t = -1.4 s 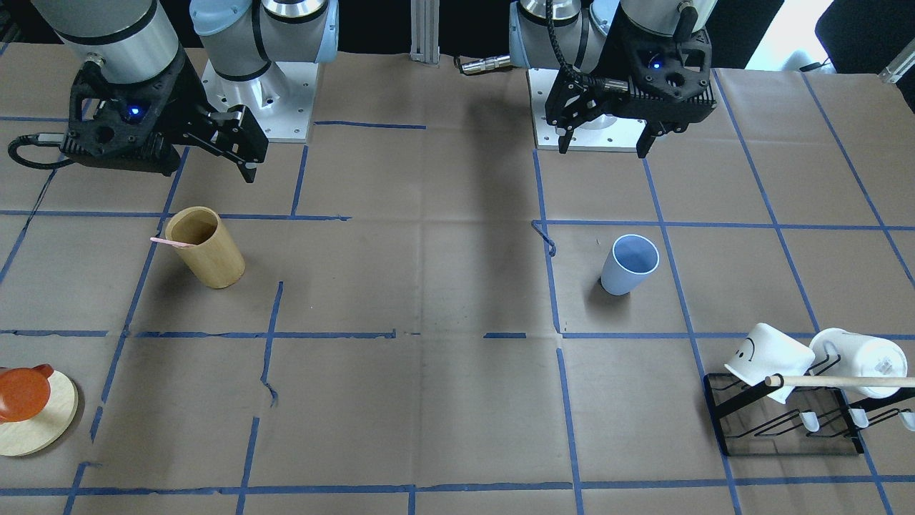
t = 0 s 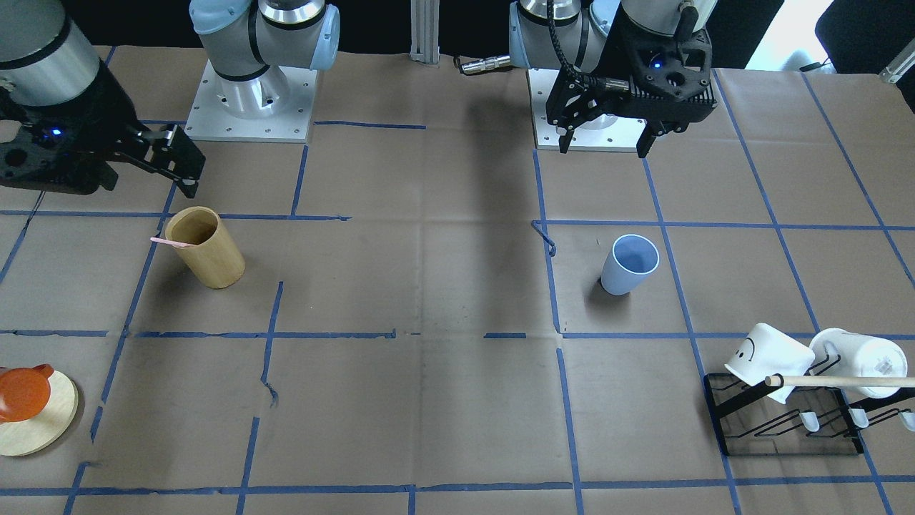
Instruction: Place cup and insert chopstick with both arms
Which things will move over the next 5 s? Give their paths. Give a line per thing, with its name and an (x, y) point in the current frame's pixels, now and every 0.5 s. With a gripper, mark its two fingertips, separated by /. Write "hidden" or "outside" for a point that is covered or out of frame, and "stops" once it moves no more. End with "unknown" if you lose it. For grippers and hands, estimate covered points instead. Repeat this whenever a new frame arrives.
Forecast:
light blue cup: (629, 265) (629, 265) (629, 265) (629, 265) (629, 265) (579, 277) (525, 289) (475, 300) (442, 306) (415, 311) (416, 312)
pink chopstick: (180, 245) (180, 245) (180, 245) (180, 245) (180, 245) (182, 216) (183, 185) (186, 165) (195, 181) (203, 195) (213, 203)
robot's left gripper: (636, 154)/(565, 150) (658, 166)/(589, 161) (663, 211)/(605, 206) (637, 244)/(586, 238) (623, 255)/(581, 250) (601, 255)/(598, 255) (561, 263)/(558, 263) (439, 295)/(436, 296) (384, 301)/(381, 301) (391, 303)/(388, 303) (403, 304)/(385, 306)
robot's right gripper: (196, 192)/(122, 183) (154, 211)/(83, 203) (185, 247)/(123, 240) (190, 249)/(140, 243) (163, 246)/(159, 245) (132, 225)/(127, 225) (101, 160)/(96, 160) (152, 152)/(147, 151) (164, 175)/(158, 174) (165, 187)/(160, 186) (170, 193)/(165, 192)

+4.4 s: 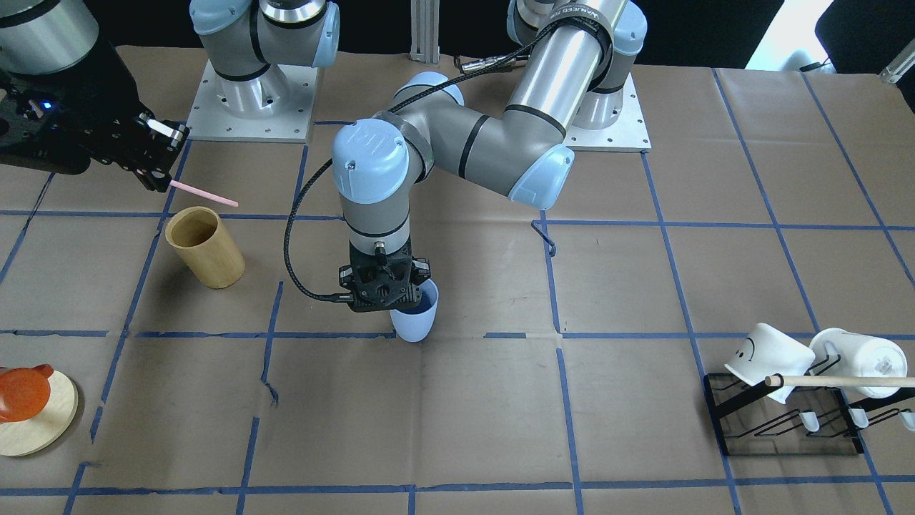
pink chopstick: (202, 193) (211, 201) (221, 209) (248, 222) (300, 239) hidden hidden hidden hidden (413, 325) (413, 325)
robot's left gripper: (389, 302)/(386, 302) (400, 305)/(387, 306) (435, 282)/(389, 287) (557, 203)/(494, 199) (623, 168)/(553, 160) (615, 181)/(546, 170) (626, 177)/(556, 168) (647, 171)/(576, 164) stops
robot's right gripper: (165, 187)/(159, 186) (168, 192)/(163, 191) (182, 200)/(177, 199) (208, 216)/(203, 215) (300, 248)/(295, 246) (384, 292)/(379, 291) (403, 316)/(398, 315) (404, 327)/(399, 326) (407, 333)/(400, 332) (396, 325)/(327, 314) (275, 245)/(196, 236)

